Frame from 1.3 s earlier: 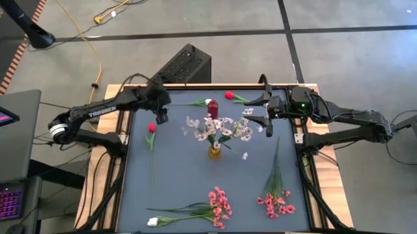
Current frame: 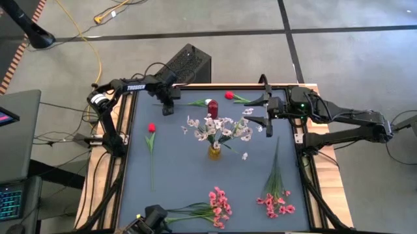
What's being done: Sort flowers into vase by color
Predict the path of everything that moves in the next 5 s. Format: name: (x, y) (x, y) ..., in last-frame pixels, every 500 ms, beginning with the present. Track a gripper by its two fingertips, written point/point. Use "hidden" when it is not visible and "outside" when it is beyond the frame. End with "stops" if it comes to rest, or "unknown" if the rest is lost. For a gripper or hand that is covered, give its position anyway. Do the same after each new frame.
white tulip: (188, 103) (179, 93) (171, 83) (163, 73) (160, 116) (182, 152) (213, 159) (221, 156) (229, 153) (231, 146) (226, 147)
robot's left gripper: (172, 105)/(172, 107) (168, 106)/(168, 106) (176, 90)/(176, 90) (173, 96)/(173, 96) (169, 137)/(169, 137) (196, 158)/(196, 158) (218, 158)/(218, 158) (220, 154)/(220, 154) (220, 154)/(220, 154) (220, 148)/(220, 148) (217, 150)/(217, 150)

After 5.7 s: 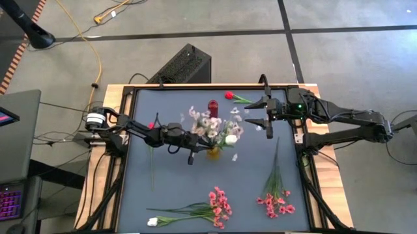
white tulip: (225, 144) (227, 145) (227, 147) (224, 156) (225, 152) stops
bunch of white blossoms: (218, 129) (221, 129) (224, 131) (225, 141) (225, 136) stops
robot's left gripper: (214, 148)/(214, 148) (214, 146)/(214, 146) (214, 144)/(213, 149) (213, 151)/(211, 156) (207, 146)/(205, 151) (189, 149)/(188, 154) (185, 175)/(183, 181) (186, 206)/(185, 212) (184, 214)/(184, 220) stops
robot's right gripper: (245, 120)/(245, 108) (245, 120)/(245, 108) (245, 120)/(245, 108) (245, 120)/(245, 108) (245, 120)/(245, 108) (244, 119)/(245, 108) (244, 117)/(244, 105) (246, 131)/(244, 119) (250, 147)/(246, 135) stops

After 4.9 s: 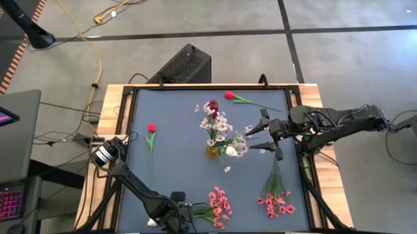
white tulip: (175, 220) (171, 213) (166, 192) (166, 138) (172, 107) (177, 98) (183, 88) (186, 88) (188, 90) (190, 92) (196, 69)
robot's left gripper: (183, 215)/(183, 221) (181, 213)/(181, 213) (178, 198)/(178, 198) (174, 136)/(174, 136) (184, 97)/(184, 97) (187, 78)/(187, 78) (188, 86)/(188, 86) (187, 90)/(187, 90) (187, 87)/(187, 87) (174, 75)/(175, 83) (162, 65)/(165, 76)
robot's right gripper: (250, 148)/(246, 135) (250, 148)/(246, 135) (250, 148)/(246, 136) (253, 141)/(249, 127) (239, 104)/(242, 98) (219, 71)/(221, 73) (196, 68)/(196, 71) (189, 70)/(188, 72) (188, 73)/(188, 73) (195, 69)/(195, 69) (204, 57)/(205, 56)

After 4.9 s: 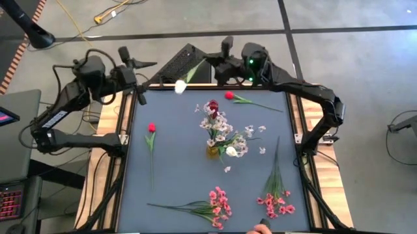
white tulip: (194, 72) (205, 55) (201, 63) (201, 63) (201, 63) (201, 64) (174, 62) (164, 78) (178, 108) (188, 127) (194, 129)
robot's left gripper: (158, 65)/(162, 76) (181, 66)/(184, 77) (200, 65)/(202, 75) (203, 65)/(206, 75) (207, 66)/(209, 74) (207, 68)/(207, 69) (188, 59)/(188, 59) (161, 108)/(161, 108) (184, 131)/(184, 131) (200, 133)/(200, 133) (202, 132)/(202, 132)
robot's right gripper: (205, 57)/(205, 56) (207, 64)/(207, 64) (203, 74)/(203, 73) (203, 74)/(203, 73) (203, 75)/(203, 74) (204, 76)/(203, 73) (219, 73)/(218, 61) (241, 87)/(241, 78) (241, 94)/(241, 85) (239, 98)/(239, 89) (237, 105)/(236, 96)

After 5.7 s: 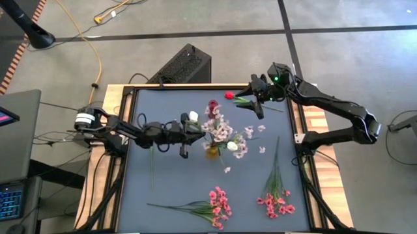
white tulip: (201, 131) (206, 133) (211, 135) (206, 135) (202, 135) stops
robot's left gripper: (205, 134)/(205, 134) (207, 136)/(207, 136) (212, 138)/(212, 138) (211, 138)/(211, 141) (210, 141)/(209, 146) (194, 141)/(194, 146) (178, 126)/(179, 131) (173, 114)/(175, 119) (174, 115)/(176, 120) stops
robot's right gripper: (236, 106)/(236, 96) (236, 106)/(236, 96) (236, 106)/(236, 96) (236, 106)/(236, 96) (236, 106)/(236, 96) (237, 104)/(236, 95) (240, 110)/(239, 101) (249, 111)/(251, 103) (253, 108)/(256, 102) (252, 106)/(255, 99) (254, 108)/(254, 107)

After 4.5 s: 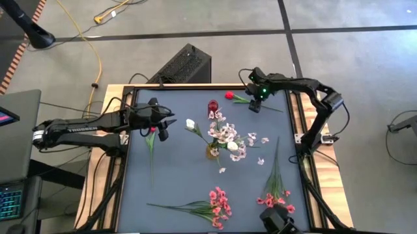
red tulip: (249, 101) (248, 103) (242, 80) (236, 64) (228, 64) (221, 65) (215, 71) (212, 75) (210, 78) (209, 83) (208, 89)
robot's right gripper: (252, 106)/(255, 99) (254, 108)/(254, 107) (256, 94)/(256, 94) (236, 71)/(236, 71) (224, 72)/(224, 72) (218, 75)/(218, 75) (213, 80)/(213, 80) (211, 81)/(212, 81) (211, 86)/(211, 85) (210, 87)/(211, 86) (211, 93)/(213, 87)

